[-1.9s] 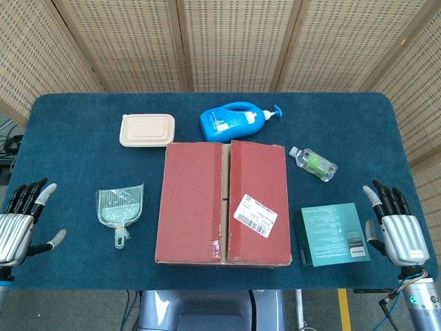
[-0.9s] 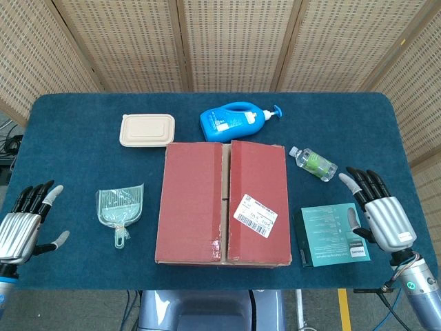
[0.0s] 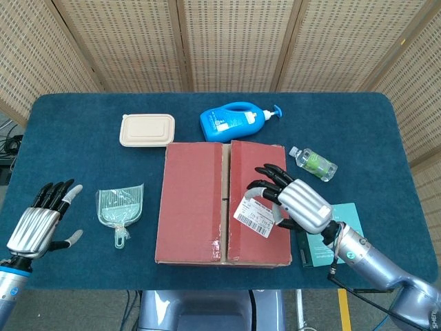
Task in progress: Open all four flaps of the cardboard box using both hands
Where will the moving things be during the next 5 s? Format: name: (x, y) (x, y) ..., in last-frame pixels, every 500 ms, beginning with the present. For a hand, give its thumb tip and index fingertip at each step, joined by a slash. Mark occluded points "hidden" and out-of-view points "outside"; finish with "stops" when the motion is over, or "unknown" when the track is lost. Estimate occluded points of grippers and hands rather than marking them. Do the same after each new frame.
red cardboard box: (224, 205) (224, 205) (224, 205) (224, 205) (224, 205) (225, 205) (225, 204) (225, 204) (229, 203) (244, 202) (245, 205)
left robot hand: (81, 231)/(81, 186) (87, 228)/(88, 184) (85, 229)/(86, 184) (84, 230)/(84, 186) (84, 231)/(84, 188) (84, 230)/(84, 187) (86, 230)/(86, 186) (87, 230)/(88, 186) (88, 230)/(89, 186) (88, 229)/(90, 185) (91, 228)/(94, 183)
right robot hand: (275, 205)/(246, 197) (244, 217)/(219, 210) (243, 212)/(221, 209) (243, 211)/(223, 208) (243, 209)/(223, 207) (247, 204)/(229, 200) (260, 196)/(241, 190) (278, 186)/(258, 178) (298, 176)/(277, 168) (322, 168)/(302, 158) (337, 164)/(317, 155)

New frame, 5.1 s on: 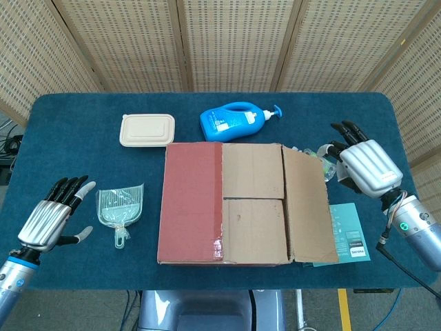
left robot hand: (92, 228)/(95, 183) (99, 217)/(107, 172) (127, 213)/(143, 168) (168, 213)/(187, 181) (197, 200)/(223, 195) (217, 204)/(234, 202) (224, 204)/(232, 207) (219, 201)/(226, 201) (210, 190)/(219, 188) (189, 178)/(198, 179) (160, 171)/(171, 174)
right robot hand: (339, 163)/(319, 155) (351, 170)/(330, 140) (356, 189)/(342, 158) (358, 199)/(346, 168) (362, 202)/(350, 171) (364, 204)/(353, 173) (366, 204)/(355, 173) (367, 204)/(356, 172) (366, 203)/(355, 171) (363, 202)/(351, 171) (358, 201)/(345, 170)

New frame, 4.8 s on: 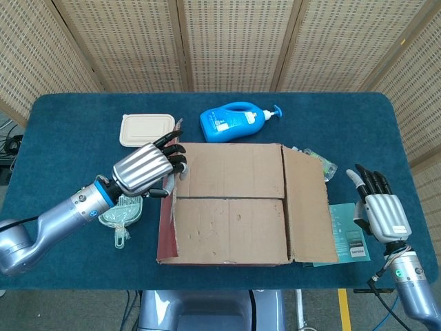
red cardboard box: (245, 205) (235, 203) (216, 205) (227, 206) stops
left robot hand: (172, 175)/(183, 179) (142, 165)/(154, 168) (113, 159)/(127, 162) (132, 169)/(141, 157) (172, 184)/(183, 148) (181, 195)/(198, 154) (188, 202)/(207, 159) (189, 201)/(207, 159) (188, 196)/(204, 152) (185, 184)/(200, 134) (180, 152)/(191, 98)
right robot hand: (360, 201)/(347, 170) (355, 201)/(342, 170) (351, 201)/(340, 170) (356, 200)/(346, 168) (358, 201)/(349, 170) (360, 201)/(352, 169) (361, 202)/(355, 169) (364, 202)/(358, 170) (365, 202)/(360, 170) stops

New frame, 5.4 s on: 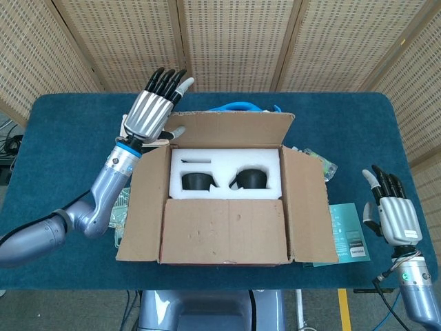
left robot hand: (185, 128)/(193, 79) (183, 124)/(191, 77) (182, 147)/(193, 108) (180, 173)/(185, 161) (183, 189)/(186, 182) (186, 200)/(187, 194) (186, 203)/(188, 198) (184, 199)/(187, 197) (183, 211)/(190, 208) (182, 235)/(191, 231) (177, 266)/(189, 263)

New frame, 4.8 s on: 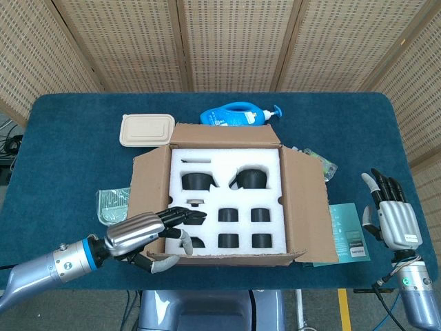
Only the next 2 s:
red cardboard box: (227, 200) (227, 208) (227, 212) (227, 216) (227, 217)
left robot hand: (178, 257)/(190, 254) (176, 279)/(187, 276) (174, 278)/(183, 274) (151, 244)/(165, 218) (102, 223)/(108, 185)

